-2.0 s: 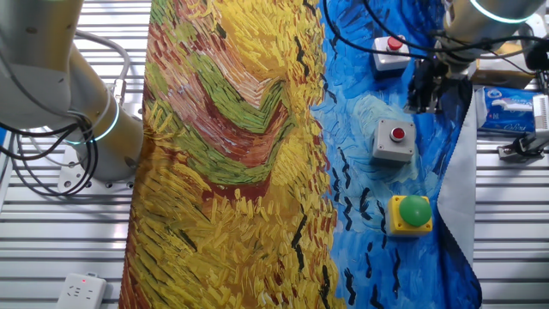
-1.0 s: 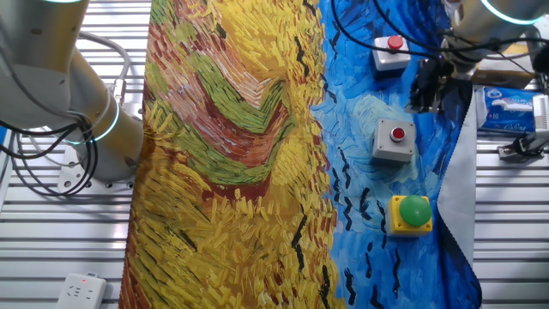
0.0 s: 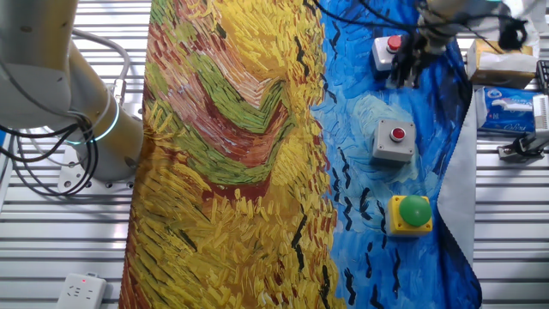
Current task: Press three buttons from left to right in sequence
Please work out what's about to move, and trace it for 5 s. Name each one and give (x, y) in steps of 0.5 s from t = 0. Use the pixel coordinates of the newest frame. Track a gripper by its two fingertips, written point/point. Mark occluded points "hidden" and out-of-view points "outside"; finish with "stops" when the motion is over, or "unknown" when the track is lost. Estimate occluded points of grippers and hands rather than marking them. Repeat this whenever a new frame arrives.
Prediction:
gripper: (390, 89)/(390, 89) (386, 68)/(386, 68) (387, 54)/(387, 54) (385, 51)/(385, 51) (383, 53)/(383, 53) (390, 58)/(390, 58) (390, 58)/(390, 58) (390, 58)/(390, 58) (388, 58)/(388, 58) (392, 39)/(392, 39) (394, 42)/(394, 42)

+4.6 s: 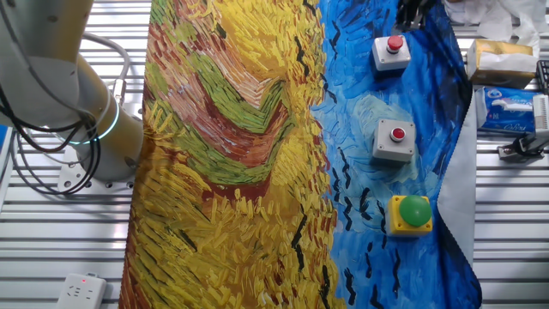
gripper: (394, 37)/(394, 37) (394, 44)/(394, 44) (395, 47)/(395, 47) (399, 48)/(399, 48) (396, 45)/(396, 45) stops

